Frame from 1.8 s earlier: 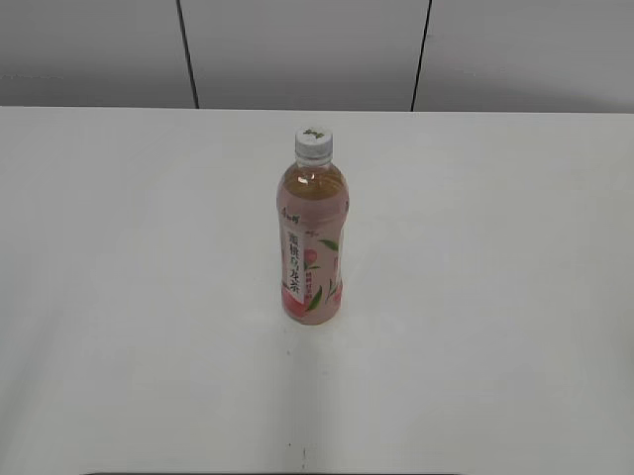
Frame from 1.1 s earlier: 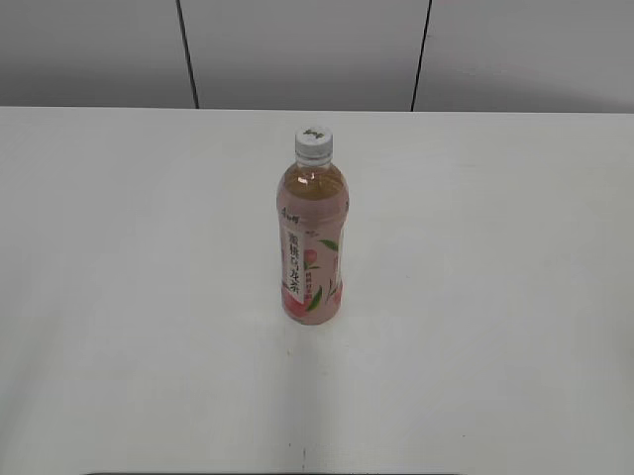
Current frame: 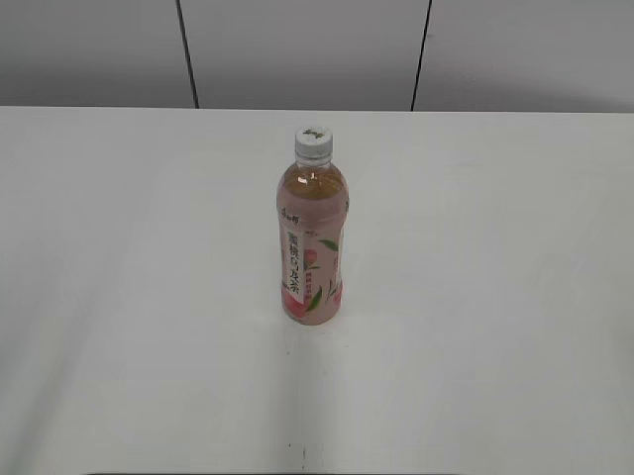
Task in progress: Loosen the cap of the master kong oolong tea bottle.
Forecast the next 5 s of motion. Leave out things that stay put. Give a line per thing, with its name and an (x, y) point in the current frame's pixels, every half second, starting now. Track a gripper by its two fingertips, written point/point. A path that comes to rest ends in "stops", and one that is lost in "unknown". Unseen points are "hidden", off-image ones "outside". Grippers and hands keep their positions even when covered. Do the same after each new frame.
robot's left gripper: outside outside outside outside outside/(28, 206) (90, 194)/(125, 233) (159, 265)/(188, 299) (194, 230)/(222, 260) (250, 225)/(277, 256) (265, 221)/(290, 251) (267, 232)/(290, 265)

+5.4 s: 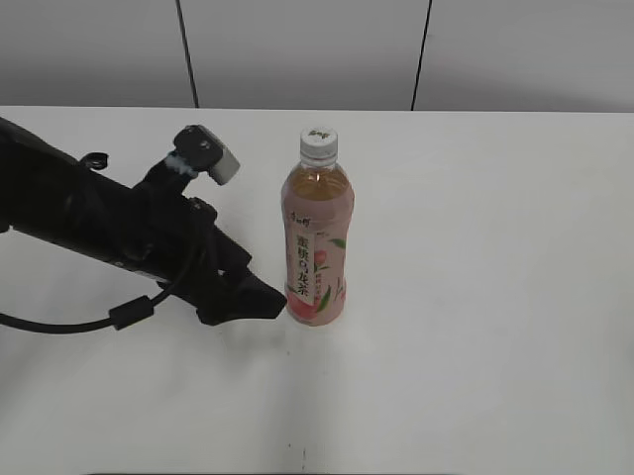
pink oolong tea bottle: (317, 237) (317, 237) (317, 237) (317, 237) (317, 237) (317, 237) (318, 237) (319, 238) (328, 259) (336, 279) (338, 285)
white bottle cap: (319, 142) (319, 142) (319, 142) (319, 142) (319, 142) (320, 141) (321, 139) (322, 138) (333, 158) (345, 178) (346, 185)
robot's left gripper: (247, 266)/(269, 296) (163, 262)/(196, 278) (106, 233)/(150, 239) (189, 200)/(227, 230) (246, 231)/(281, 265) (296, 211)/(329, 248) (314, 204)/(341, 228) (327, 216)/(347, 240) (352, 248)/(366, 286) (353, 263)/(370, 295) (348, 265)/(366, 297)

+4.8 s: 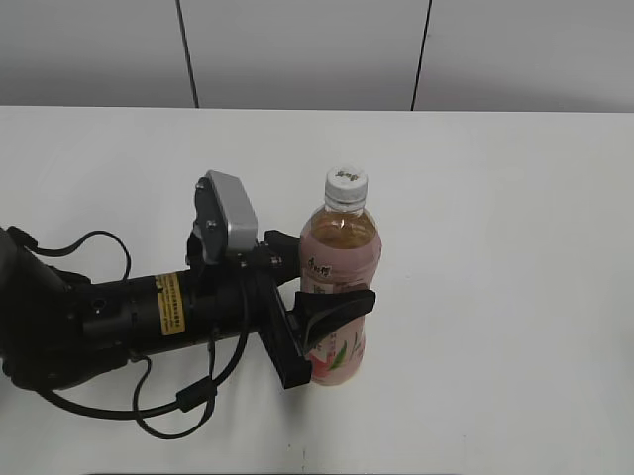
white bottle cap: (347, 184) (346, 185) (346, 188) (348, 192) (349, 193) (350, 194) (351, 196) stops
robot's right gripper: outside outside outside (546, 147)/(592, 144) (337, 109)/(390, 111) (316, 180)/(369, 177) (327, 184)/(379, 181) (318, 198)/(369, 195) (319, 198)/(367, 195) (318, 198)/(366, 195) (324, 210)/(373, 206)

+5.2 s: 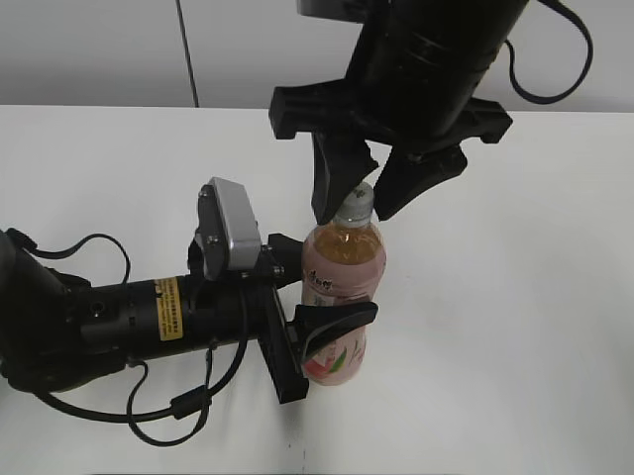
robot's right gripper: (324, 209)/(373, 206) (330, 207)/(379, 203) (338, 206)/(372, 203) (342, 211)/(369, 198) (359, 217)/(359, 189) (364, 218)/(351, 188) (351, 234)/(345, 181) (319, 129)/(381, 118) (309, 152)/(380, 163) (318, 192)/(386, 199) (324, 204)/(375, 209)

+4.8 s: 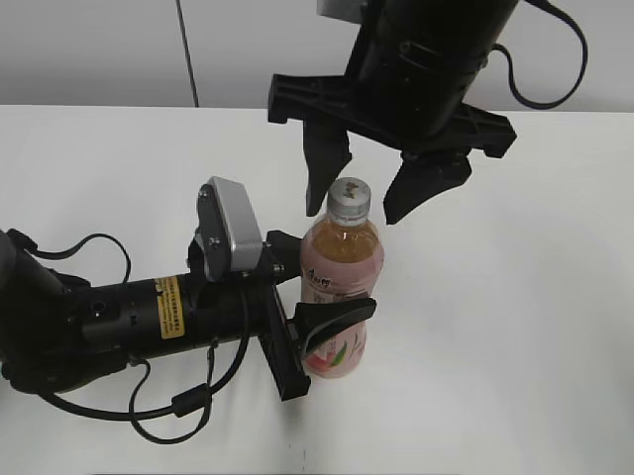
robot's right gripper: (318, 203)/(382, 209) (331, 205)/(368, 207) (343, 208)/(357, 185) (357, 209)/(343, 180) (352, 212)/(338, 178) (329, 201)/(331, 160) (308, 152)/(363, 149) (313, 163)/(369, 165) (315, 181)/(371, 183) (321, 197)/(374, 197) (333, 203)/(361, 191)

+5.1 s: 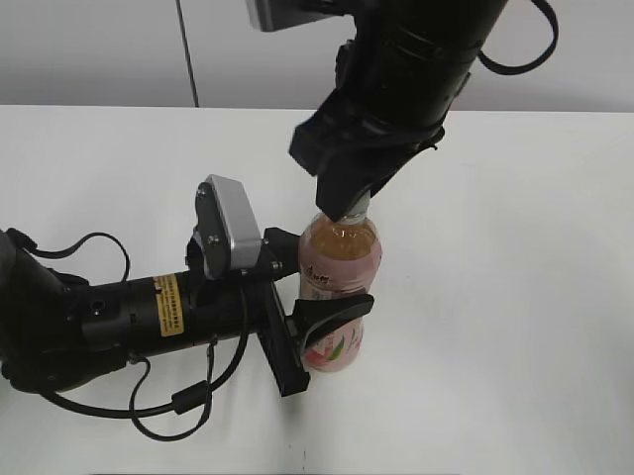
white bottle cap: (349, 195) (348, 196) (346, 194) (346, 190) (415, 222) (488, 256) (560, 289) (555, 309) (543, 327) (535, 338) (535, 338)
robot's left gripper: (348, 263)/(364, 299) (348, 263)/(364, 299) (348, 263)/(364, 299) (347, 263)/(364, 299) (347, 263)/(363, 298) (347, 263)/(363, 298) (347, 262)/(364, 298) (347, 263)/(364, 298) (347, 262)/(364, 298) (342, 262)/(366, 313) (309, 262)/(333, 308)
robot's right gripper: (336, 205)/(359, 188) (352, 211)/(343, 182) (359, 208)/(333, 182) (358, 203)/(325, 184) (367, 145)/(335, 118) (445, 135)/(456, 114) (556, 292)/(581, 285) (526, 328)/(551, 323) (517, 340)/(555, 332) (510, 341)/(561, 331) (512, 343)/(563, 333)

